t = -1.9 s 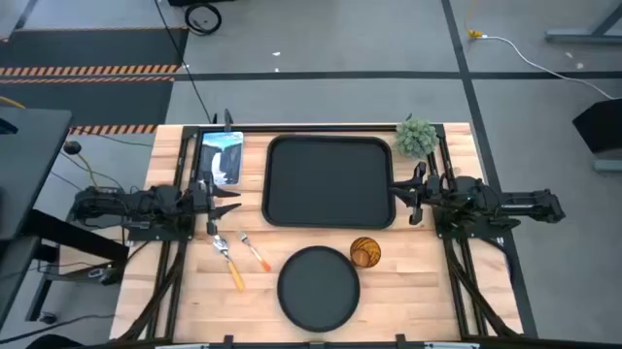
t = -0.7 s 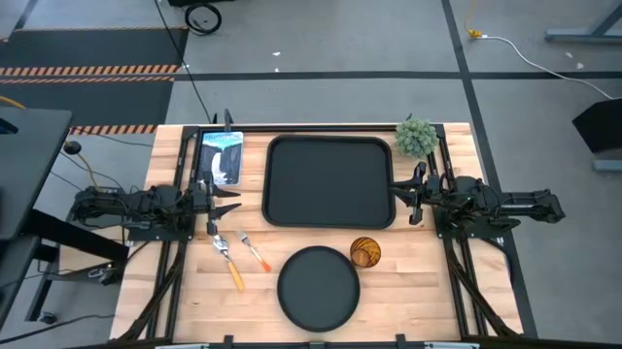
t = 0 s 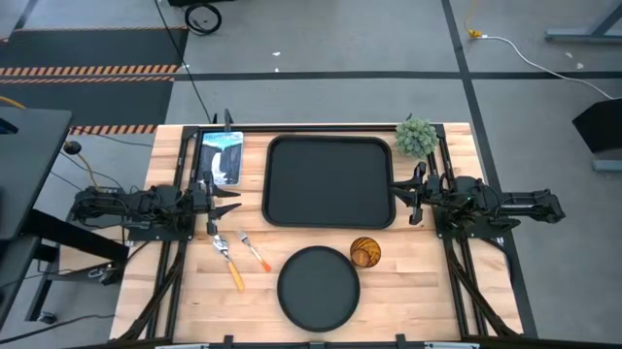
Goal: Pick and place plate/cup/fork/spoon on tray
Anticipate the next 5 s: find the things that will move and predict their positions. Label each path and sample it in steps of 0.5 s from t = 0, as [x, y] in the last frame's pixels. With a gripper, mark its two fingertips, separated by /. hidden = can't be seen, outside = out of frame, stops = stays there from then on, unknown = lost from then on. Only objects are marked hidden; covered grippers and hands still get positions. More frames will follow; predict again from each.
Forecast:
robot's left gripper: [241, 195]/[242, 203] [241, 195]/[241, 201] [241, 197]/[240, 203] [260, 203]/[259, 210] [283, 204]/[283, 211] [312, 209]/[313, 217] [348, 227]/[348, 235] [362, 228]/[364, 242] [364, 228]/[366, 240] [360, 232]/[362, 243] [358, 234]/[359, 241]

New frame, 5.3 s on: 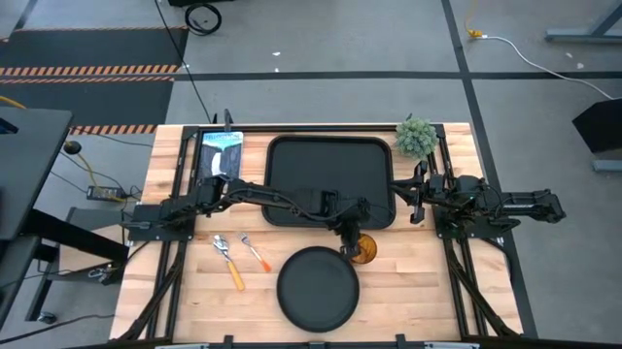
amber patterned cup: [363, 249] [362, 222] [365, 171] [366, 150] [357, 153] [355, 152] [355, 152] [355, 152] [360, 150] [365, 148] [370, 146]
robot's left gripper: [360, 234]/[361, 236] [366, 212]/[366, 213] [363, 147]/[363, 148] [366, 134]/[366, 135] [351, 137]/[351, 138] [351, 132]/[354, 138] [337, 130]/[340, 136] [337, 151]/[339, 156] [348, 149]/[351, 154] [355, 152]/[358, 157] [349, 174]/[350, 180]

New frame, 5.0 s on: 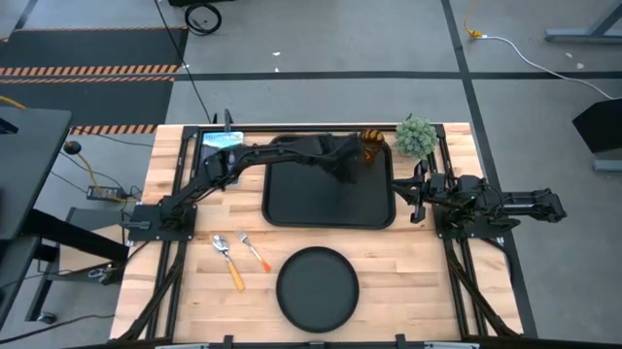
round black plate: [317, 289] [317, 289] [317, 289] [317, 289] [316, 289] [314, 288] [328, 259] [345, 222] [350, 191] stops
robot's left gripper: [349, 174]/[350, 180] [316, 229]/[315, 235] [297, 249]/[297, 249] [286, 258]/[287, 260] [283, 256]/[289, 265] [288, 255]/[290, 259] [297, 250]/[297, 251] [321, 198]/[321, 199] [324, 163]/[325, 163] [326, 163]/[326, 164] [318, 162]/[323, 167]

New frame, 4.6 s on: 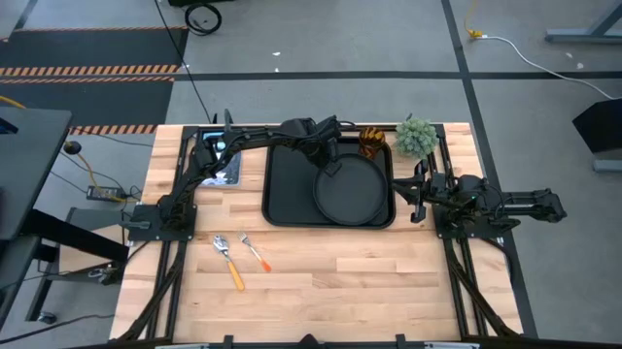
fork with orange handle: [254, 251] [254, 251] [254, 251] [254, 251] hidden hidden hidden hidden [249, 253] [253, 238] [281, 198]
robot's left gripper: [325, 163]/[326, 164] [316, 163]/[320, 169] [288, 200]/[291, 207] [274, 224]/[276, 226] [258, 242]/[266, 244] [247, 250]/[256, 250] [245, 250]/[256, 248] [251, 252]/[256, 252] [254, 253]/[254, 253] [253, 233]/[254, 233] [287, 189]/[288, 189]

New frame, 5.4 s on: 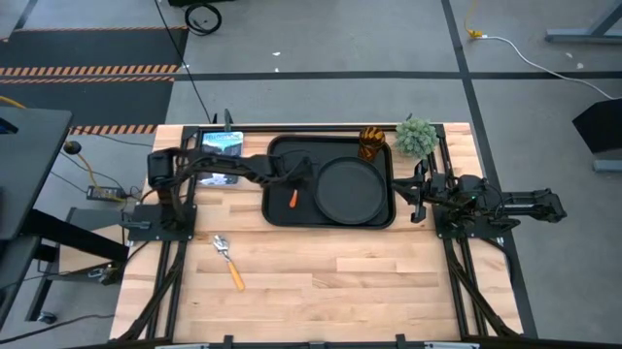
spoon with yellow handle: [228, 262] [228, 262] [228, 262] [228, 262] [228, 262] [228, 262] hidden hidden [243, 252] [268, 204] [280, 188]
robot's left gripper: [301, 181]/[301, 181] [298, 186]/[302, 186] [290, 203]/[297, 205] [250, 253]/[255, 255] [228, 263]/[228, 263] [224, 258]/[227, 258] [226, 264]/[240, 263] [233, 267]/[236, 267] [241, 255]/[245, 255] [266, 199]/[270, 199] [281, 188]/[284, 188]

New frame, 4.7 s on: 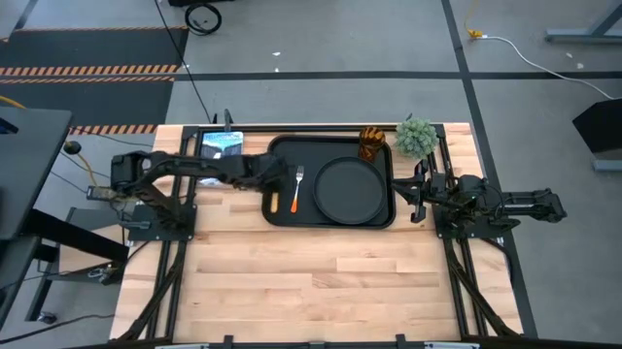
robot's left gripper: [277, 186]/[280, 186] [284, 192]/[287, 192] [284, 187]/[287, 187] [282, 184]/[288, 185] [283, 184]/[288, 190] [324, 200]/[324, 210] [309, 203]/[308, 214] [260, 206]/[258, 217] [244, 213]/[241, 223] stops

